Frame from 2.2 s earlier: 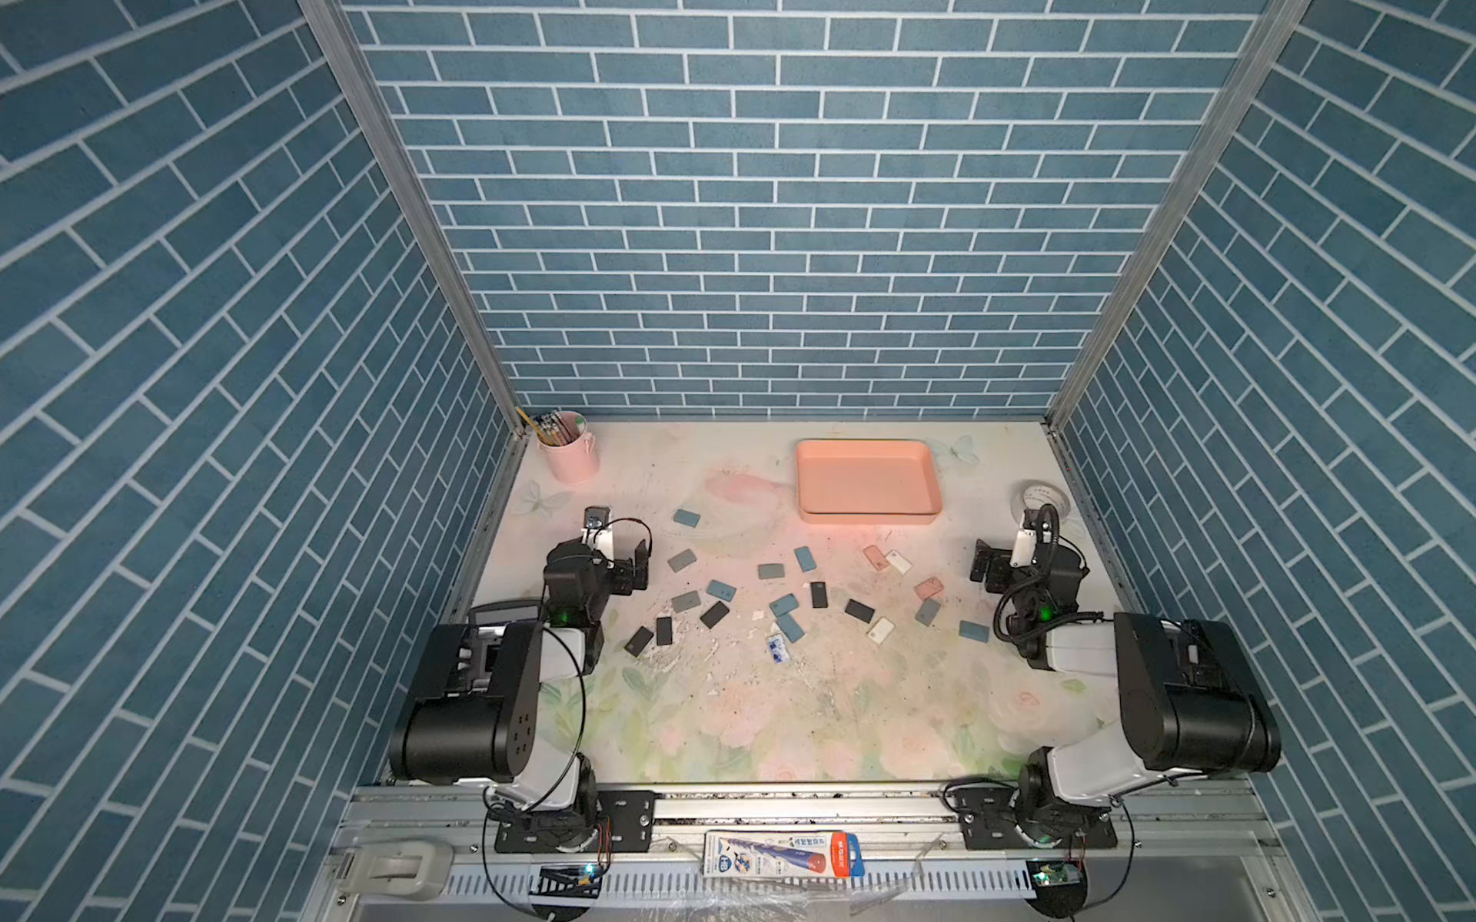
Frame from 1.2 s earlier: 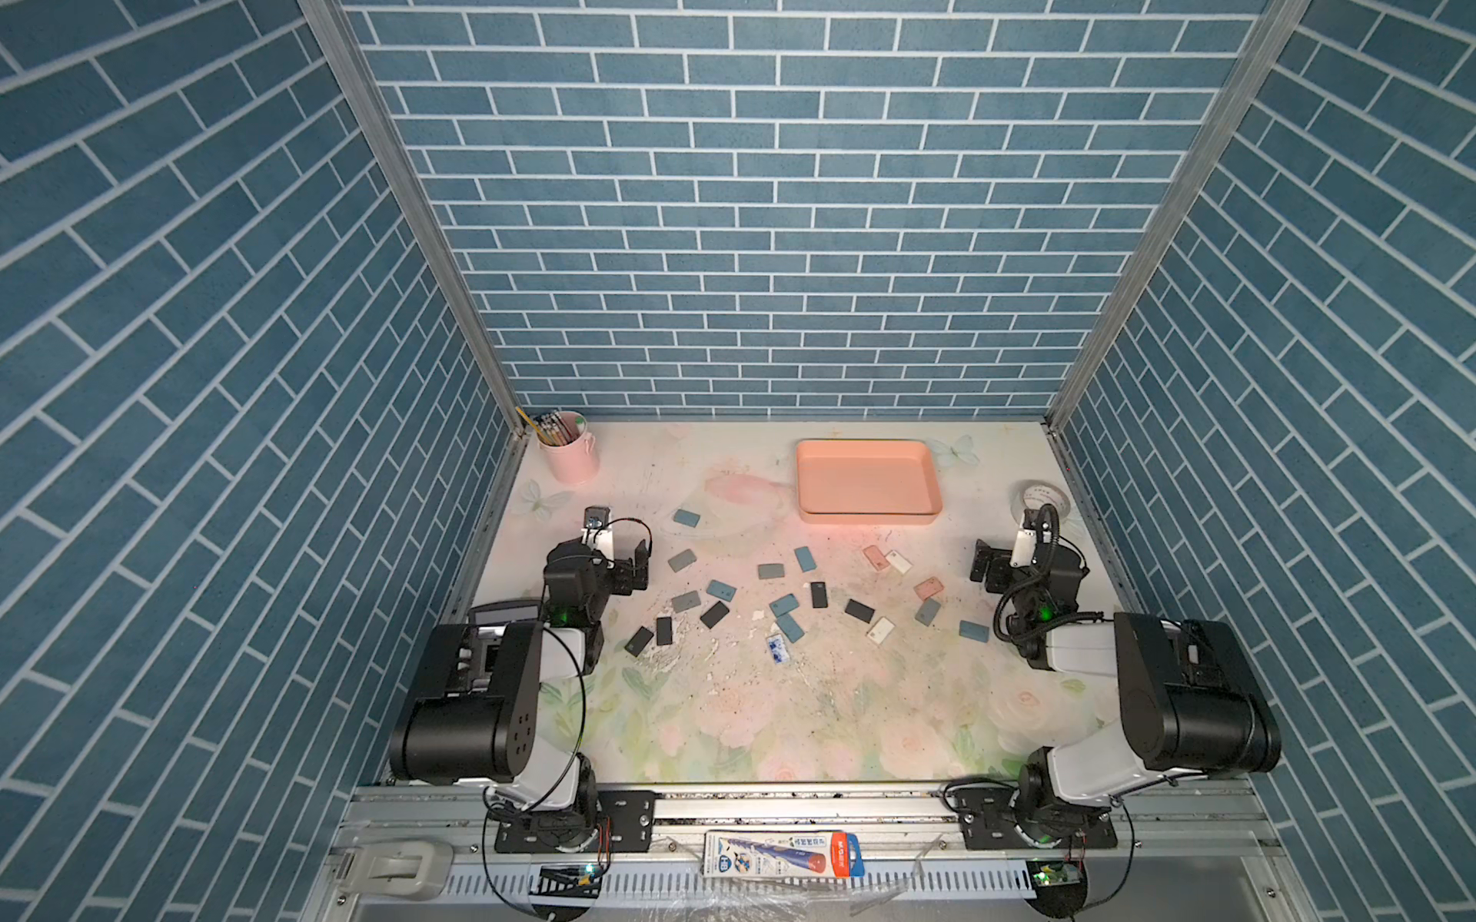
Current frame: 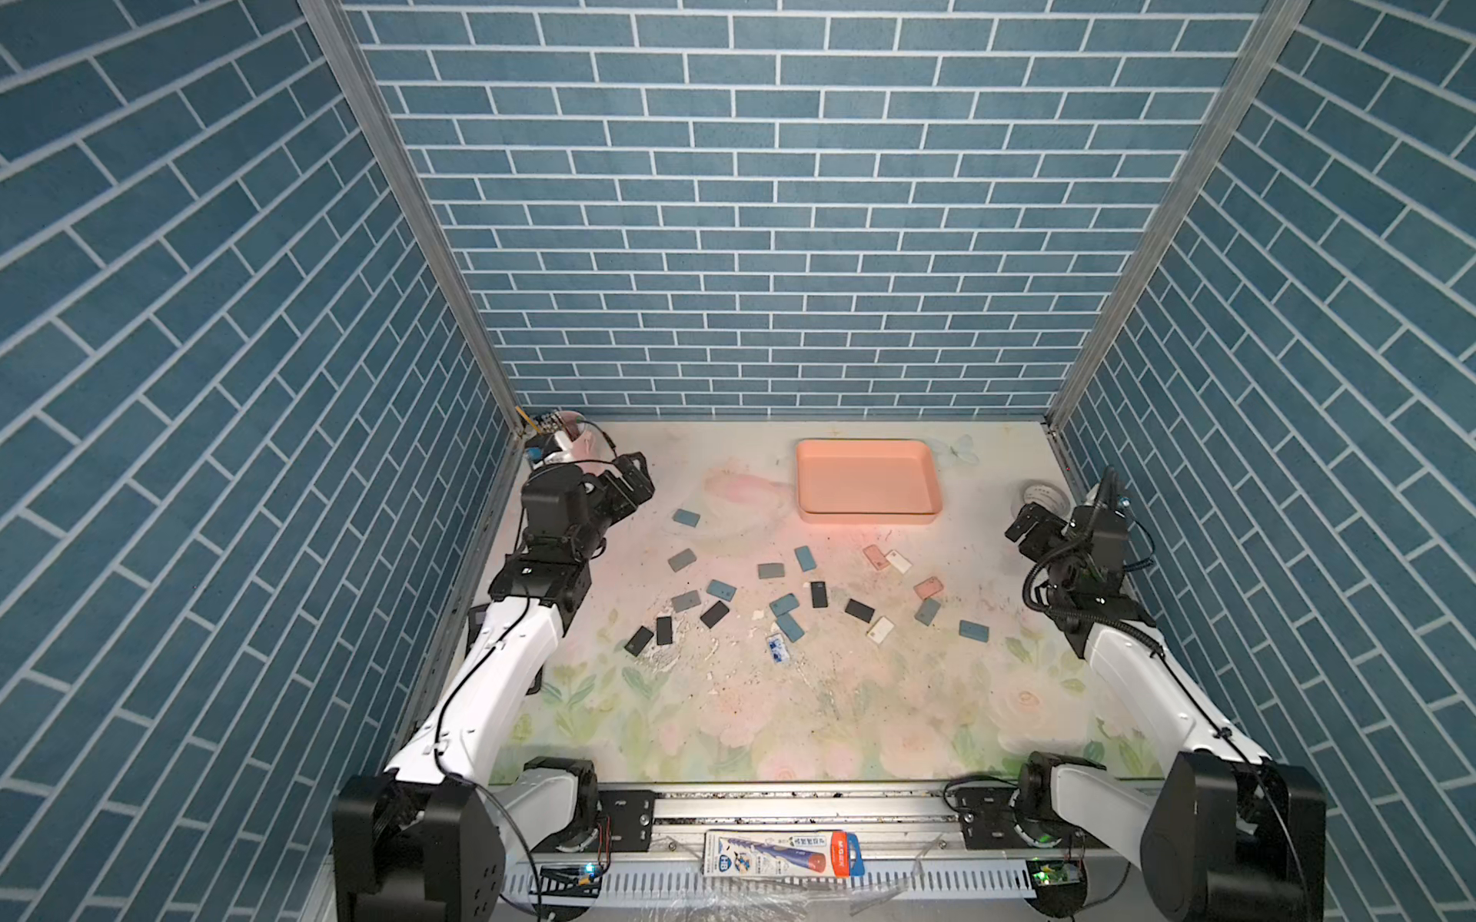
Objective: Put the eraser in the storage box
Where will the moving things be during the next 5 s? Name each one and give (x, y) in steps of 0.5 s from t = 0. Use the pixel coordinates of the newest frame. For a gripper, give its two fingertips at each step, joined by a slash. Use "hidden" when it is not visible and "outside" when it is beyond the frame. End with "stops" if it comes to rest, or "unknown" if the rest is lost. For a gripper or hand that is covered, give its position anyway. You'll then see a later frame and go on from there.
robot's left gripper: (600, 488)/(646, 459) (742, 545)/(794, 536) (749, 549)/(801, 542) (743, 548)/(795, 542) (744, 548)/(796, 541) (744, 547)/(796, 540) (765, 510)/(818, 503) (779, 504)/(832, 501) (781, 499)/(835, 498) (757, 509)/(813, 514) (709, 488)/(769, 499)
robot's right gripper: (1024, 509)/(1074, 542) (934, 577)/(988, 585) (897, 569)/(943, 560) (890, 575)/(923, 567) (890, 567)/(910, 563) (896, 566)/(907, 563) (907, 500)/(919, 498) (911, 475)/(921, 475) stops

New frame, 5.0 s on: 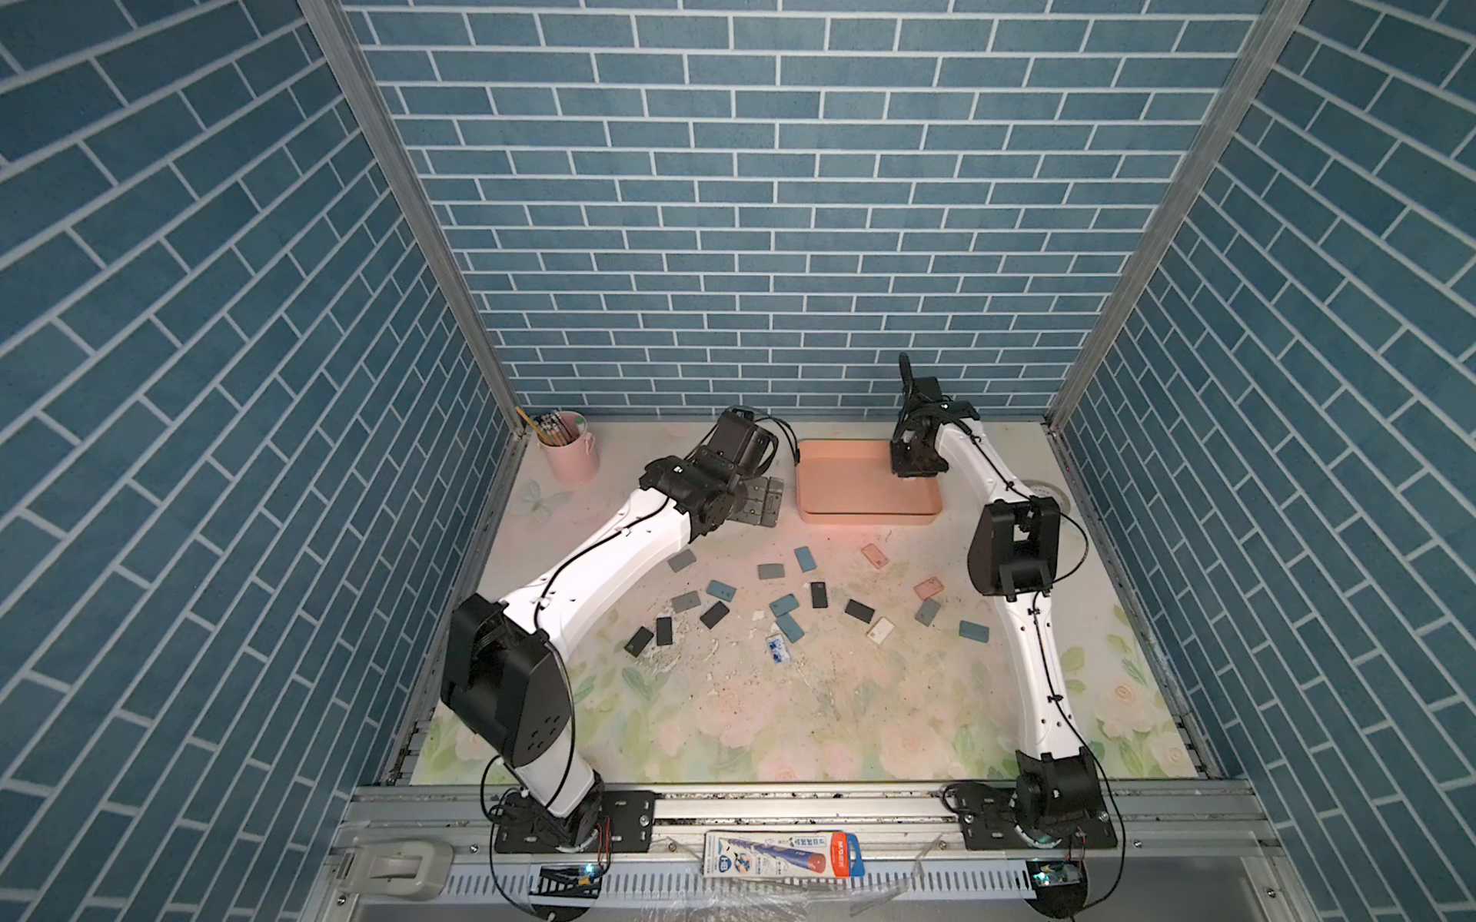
robot's left gripper: (709, 488)/(769, 499) (705, 494)/(764, 506) (658, 490)/(716, 492) (662, 517)/(709, 491) (674, 521)/(700, 493) (676, 527)/(693, 505) (681, 521)/(689, 510) (691, 500)/(701, 494) (797, 415)/(811, 416) (815, 450)/(827, 451) (815, 459)/(827, 459)
robot's right gripper: (900, 472)/(913, 471) (894, 471)/(916, 470) (855, 434)/(904, 426) (831, 506)/(880, 490) (834, 514)/(883, 498) (837, 525)/(886, 510) (845, 525)/(896, 511) (864, 512)/(919, 500) (911, 493)/(968, 494) (920, 500)/(977, 503) (913, 504)/(968, 507)

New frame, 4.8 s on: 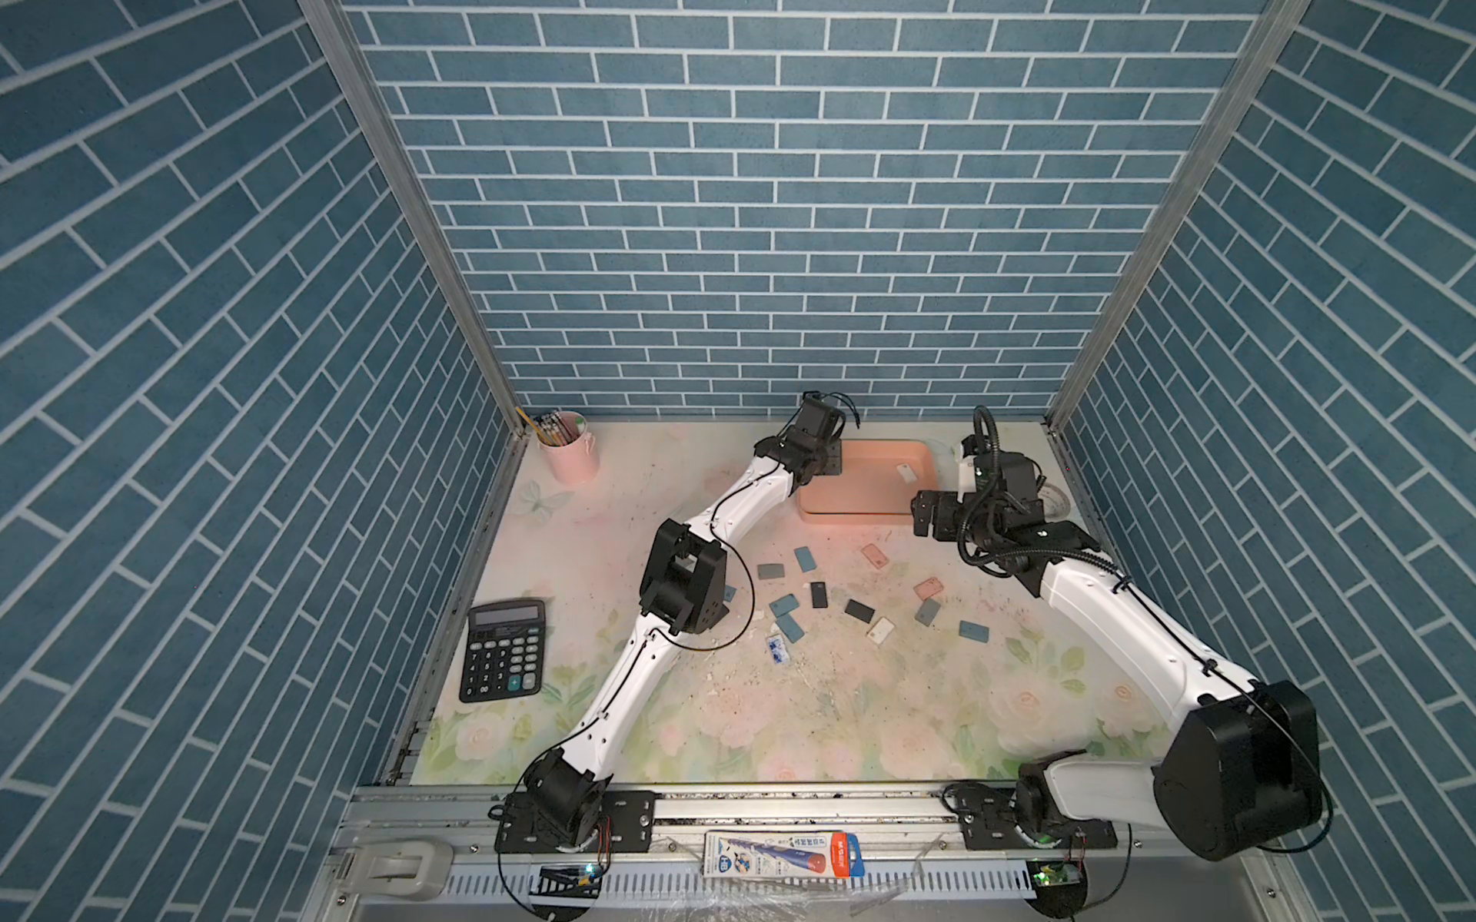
pink storage box: (867, 479) (867, 479) (867, 479) (867, 479) (866, 479) (860, 479) (830, 492) (820, 497) stops
white eraser: (906, 475) (906, 475) (906, 475) (906, 475) (905, 475) (899, 475) (871, 484) (861, 488) stops
teal eraser: hidden hidden hidden (812, 466) (812, 466) (807, 466) (777, 479) (767, 482) stops
robot's left gripper: (818, 453)/(830, 453) (810, 461)/(825, 460) (805, 468)/(824, 465) (795, 431)/(845, 418) (755, 484)/(805, 463) (706, 548)/(745, 515) (708, 510)/(752, 483) (706, 519)/(754, 495) (747, 519)/(798, 505) stops
robot's right gripper: (915, 503)/(971, 506) (908, 507)/(963, 510) (907, 507)/(961, 512) (940, 481)/(979, 490) (931, 489)/(948, 491) (926, 497)/(928, 497) (895, 504)/(896, 504) (880, 510)/(900, 510) (881, 525)/(915, 521) (867, 559)/(896, 552) (872, 555)/(882, 553)

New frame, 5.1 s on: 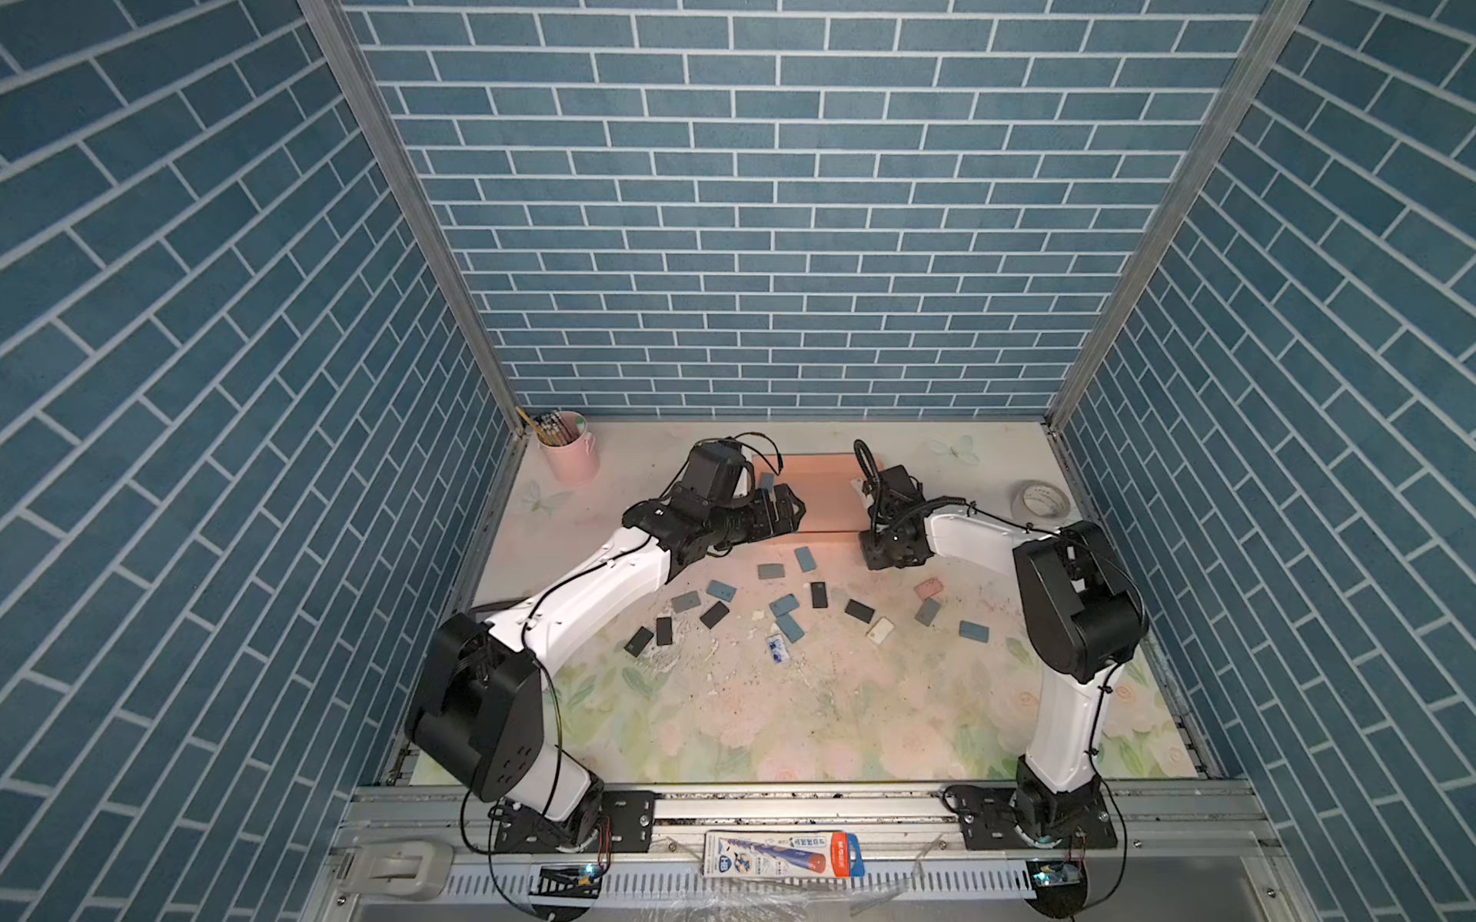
robot's left gripper: (755, 523)/(804, 509) (754, 518)/(804, 503) (747, 507)/(797, 492) (742, 509)/(793, 494) (741, 513)/(791, 498) (738, 520)/(789, 506) (678, 516)/(734, 502) (650, 541)/(705, 541) (660, 552)/(702, 554) (669, 560)/(698, 562) (674, 563)/(694, 564)
robot's right gripper: (872, 555)/(882, 553) (876, 502)/(887, 500) (839, 483)/(848, 481) (843, 484)/(852, 482) (839, 485)/(849, 483) (835, 487)/(852, 482) (829, 471)/(857, 463) (803, 495)/(850, 477) (801, 531)/(848, 512) stops

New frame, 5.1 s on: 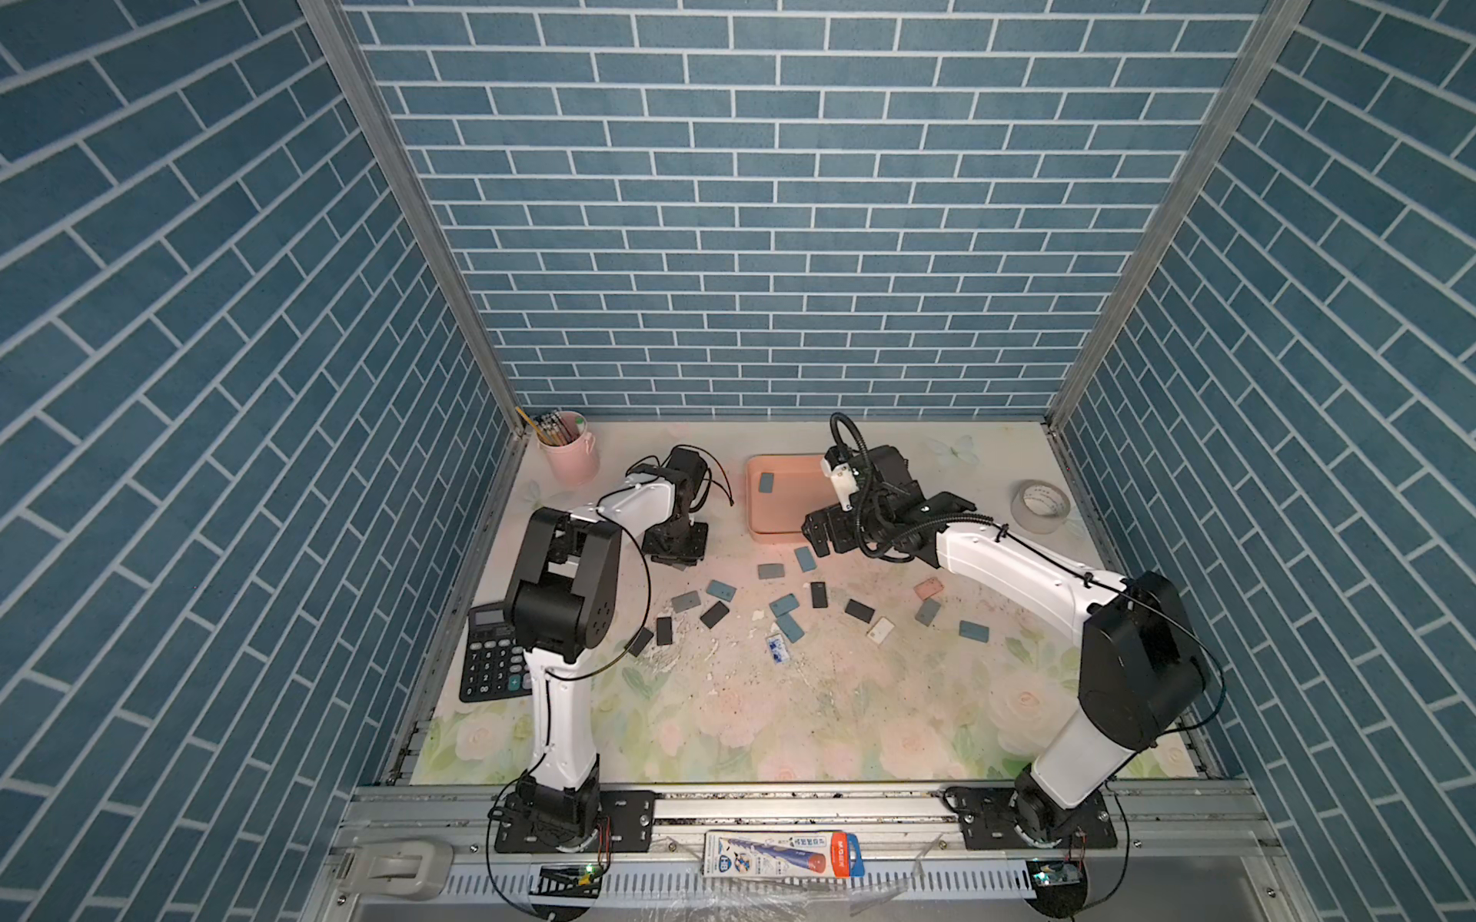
grey eraser: (680, 560) hidden hidden hidden hidden hidden hidden (782, 484) hidden hidden hidden
robot's left gripper: (675, 563)/(691, 565) (708, 515)/(724, 517) (777, 465)/(791, 467) (790, 476)/(804, 476) (781, 480)/(795, 481) (774, 485)/(789, 485) (773, 487)/(791, 487) (776, 429)/(813, 428) (774, 478)/(832, 487) (753, 499)/(814, 511) (738, 490)/(800, 503)
robot's right gripper: (804, 530)/(851, 512) (817, 511)/(866, 495) (860, 487)/(912, 481) (867, 494)/(918, 490) (866, 493)/(917, 490) (865, 497)/(916, 493) (864, 496)/(915, 493) (899, 511)/(950, 515) (915, 575)/(956, 587) (918, 580)/(952, 595) (915, 578)/(938, 588)

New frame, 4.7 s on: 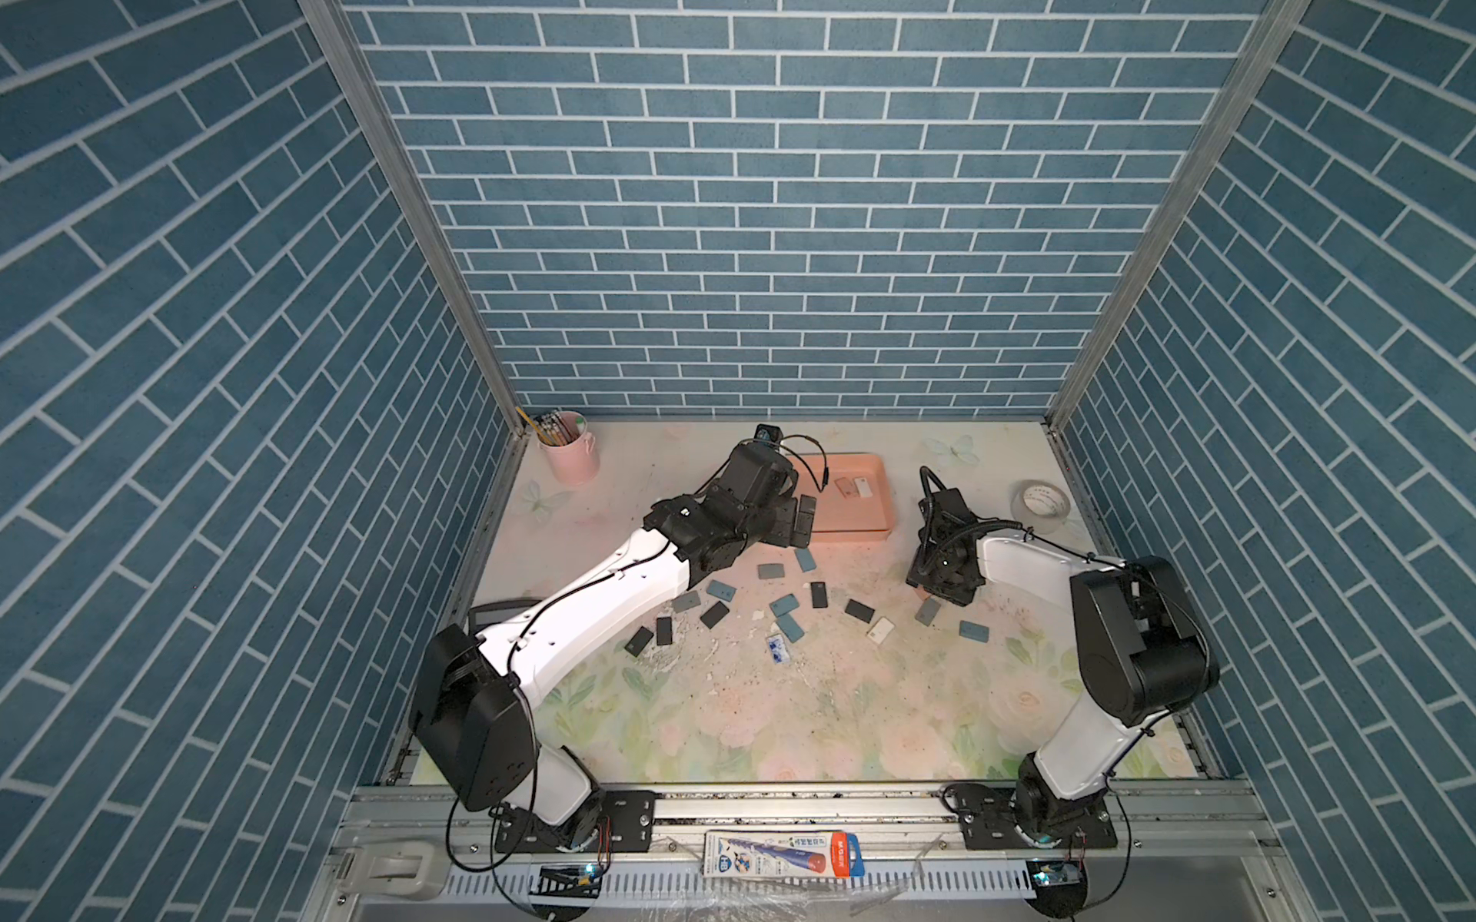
robot's left gripper: (748, 497)/(809, 510) (738, 490)/(800, 502) (743, 493)/(804, 506) (744, 494)/(806, 506) (745, 495)/(806, 507) (737, 493)/(798, 502) (718, 506)/(776, 506) (707, 495)/(766, 495) stops
robot's right gripper: (915, 579)/(944, 592) (912, 581)/(935, 589) (905, 585)/(932, 594) (905, 589)/(925, 594) (908, 584)/(920, 586) (864, 475)/(875, 475) (823, 484)/(832, 481) (816, 489)/(825, 486) (824, 485)/(833, 481) stops

